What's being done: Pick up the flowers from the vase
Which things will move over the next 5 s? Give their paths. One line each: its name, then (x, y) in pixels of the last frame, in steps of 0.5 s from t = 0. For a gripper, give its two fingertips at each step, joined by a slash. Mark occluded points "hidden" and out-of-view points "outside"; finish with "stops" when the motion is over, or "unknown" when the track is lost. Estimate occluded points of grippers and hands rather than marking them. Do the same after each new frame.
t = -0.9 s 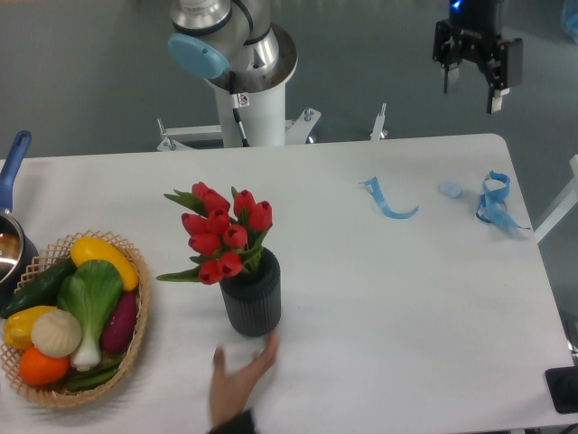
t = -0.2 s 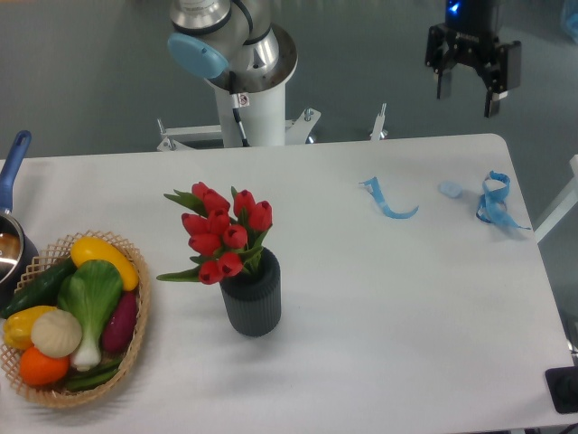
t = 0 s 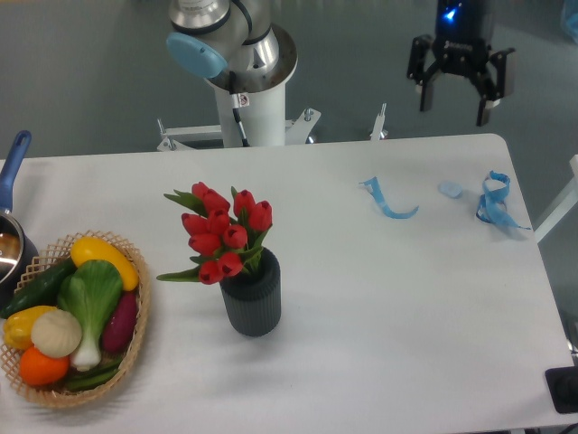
gripper: (480, 122)/(428, 109) (422, 164)/(367, 147) (372, 212)/(324, 189) (315, 234)/(275, 204) (271, 237)/(237, 204) (257, 249)/(224, 212) (266, 258)/(231, 221) (258, 257)/(224, 219) (248, 258)/(214, 219) (244, 260)/(215, 227) (239, 254)/(224, 238)

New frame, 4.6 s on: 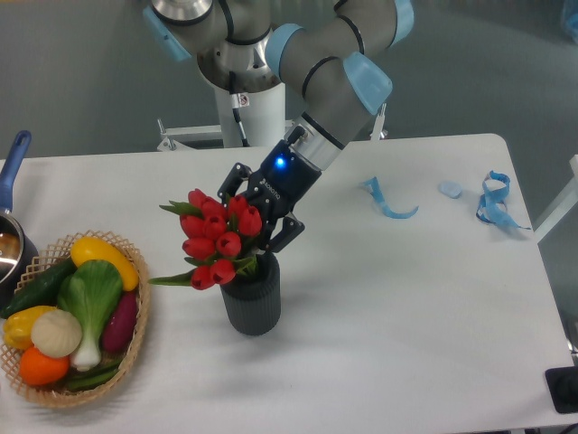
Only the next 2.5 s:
red tulip bouquet: (220, 245) (221, 232) (222, 219) (220, 189) (253, 148) (297, 133)
gripper: (240, 259)/(216, 231) (242, 254)/(226, 237) (243, 240)/(224, 223) (235, 198)/(212, 180) (251, 149)/(222, 131) (383, 163)/(351, 151)

